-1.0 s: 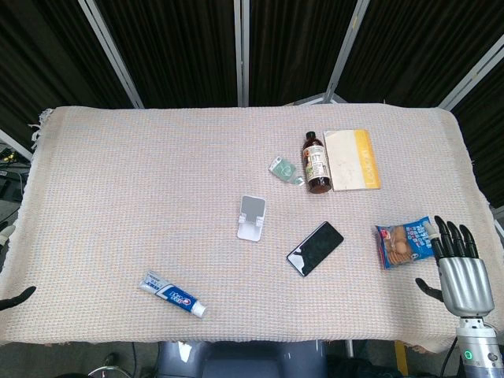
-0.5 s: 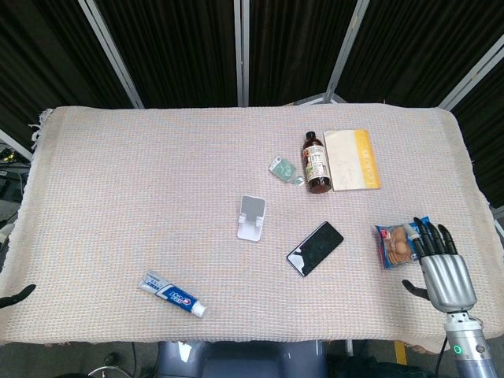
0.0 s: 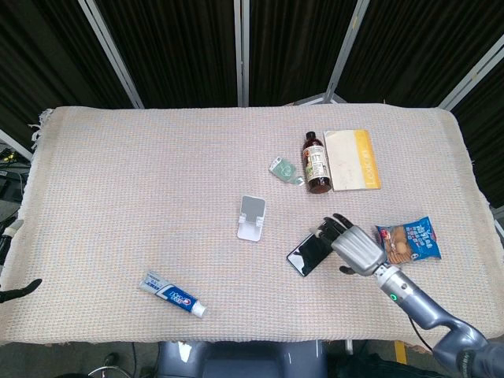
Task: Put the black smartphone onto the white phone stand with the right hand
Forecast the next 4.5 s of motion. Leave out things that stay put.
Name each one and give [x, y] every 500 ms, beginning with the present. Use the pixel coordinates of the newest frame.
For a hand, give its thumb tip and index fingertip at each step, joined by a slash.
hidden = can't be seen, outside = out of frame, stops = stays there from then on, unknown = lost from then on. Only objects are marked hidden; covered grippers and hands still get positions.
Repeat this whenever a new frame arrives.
black smartphone: [315, 249] [315, 249] [315, 249] [314, 242] [296, 217] [261, 187] [256, 187] [257, 195] [257, 200] [250, 200]
right robot hand: [341, 269]/[311, 230] [319, 271]/[288, 244] [318, 263]/[295, 245] [317, 256]/[294, 241] [301, 230]/[278, 220] [273, 196]/[250, 188] [269, 194]/[248, 187] [271, 200]/[249, 195] [270, 204]/[249, 199] [269, 205]/[242, 199]

